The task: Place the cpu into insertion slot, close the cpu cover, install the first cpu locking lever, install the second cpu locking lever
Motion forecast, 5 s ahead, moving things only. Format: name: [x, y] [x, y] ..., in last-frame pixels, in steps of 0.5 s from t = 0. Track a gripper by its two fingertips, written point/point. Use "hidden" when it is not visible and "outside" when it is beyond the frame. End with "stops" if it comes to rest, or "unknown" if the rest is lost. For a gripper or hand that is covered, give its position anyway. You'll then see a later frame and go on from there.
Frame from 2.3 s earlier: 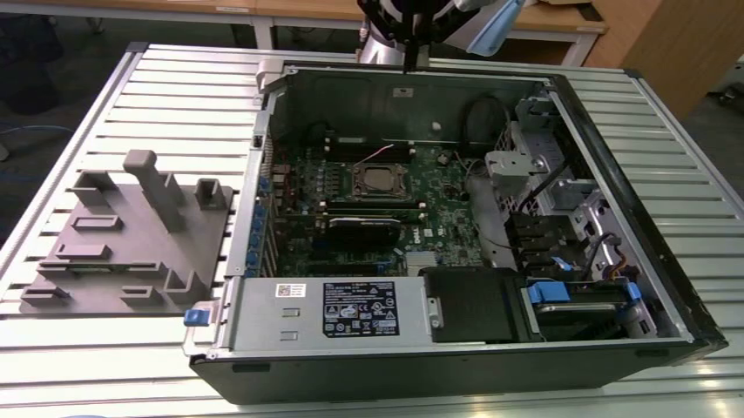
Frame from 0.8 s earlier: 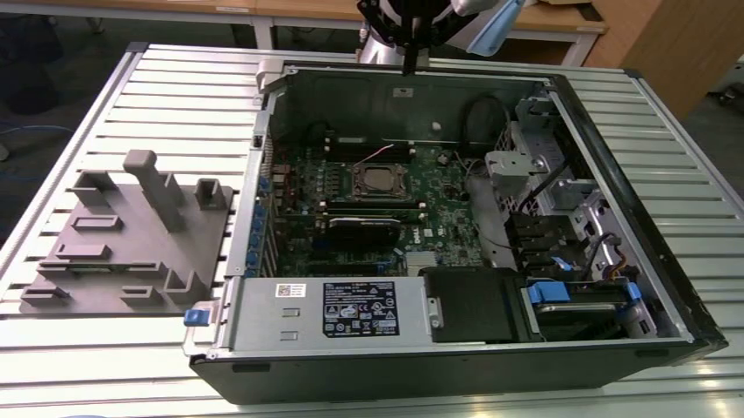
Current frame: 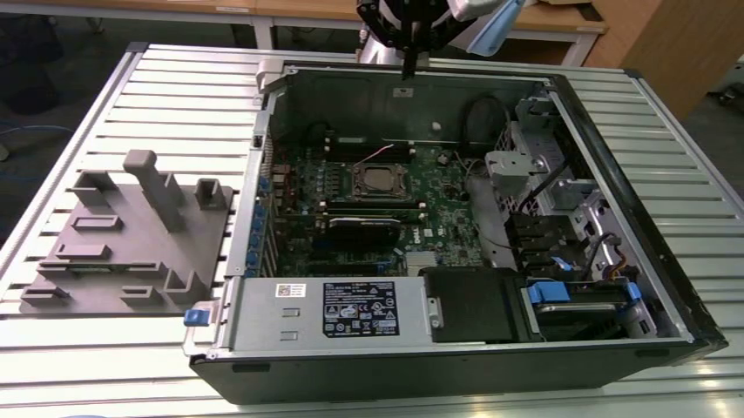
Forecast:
gripper: [401, 109]/[401, 109] [401, 111]/[400, 111] [400, 113]/[400, 113] [400, 115]/[400, 115] [400, 116]/[400, 116] [400, 118]/[400, 118] [400, 119]/[400, 119] [399, 119]/[399, 119] [396, 120]/[396, 120] stops

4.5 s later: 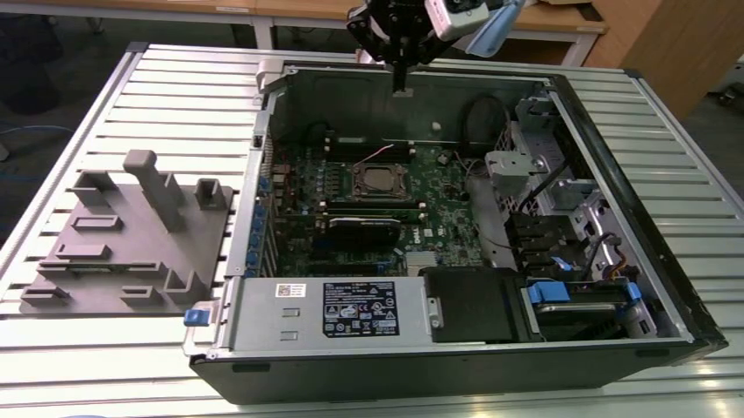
gripper: [392, 121]/[392, 121] [391, 122]/[391, 122] [391, 122]/[391, 122] [391, 124]/[391, 124] [391, 129]/[390, 129] [390, 134]/[390, 134] [389, 138]/[389, 138] [387, 139]/[387, 139] [381, 143]/[381, 143] [378, 147]/[378, 147] [378, 148]/[377, 148]

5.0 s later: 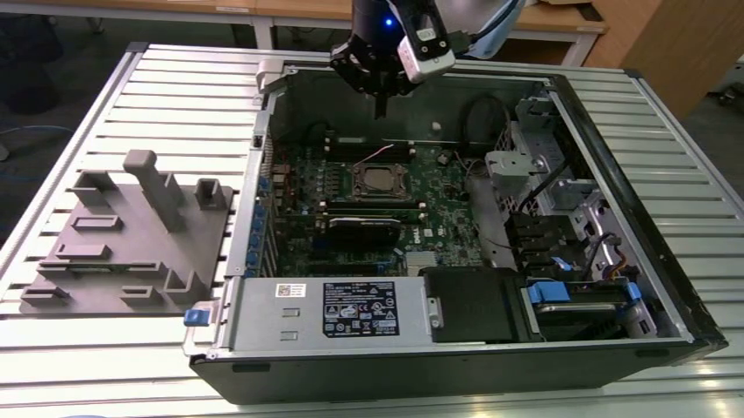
gripper: [378, 148]/[377, 148] [375, 147]/[375, 147] [374, 149]/[374, 149] [374, 154]/[374, 154] [374, 156]/[373, 156] [373, 154]/[373, 154] [372, 158]/[372, 158] [372, 162]/[372, 162] [372, 163]/[372, 163] [375, 166]/[375, 166] [375, 171]/[375, 171]

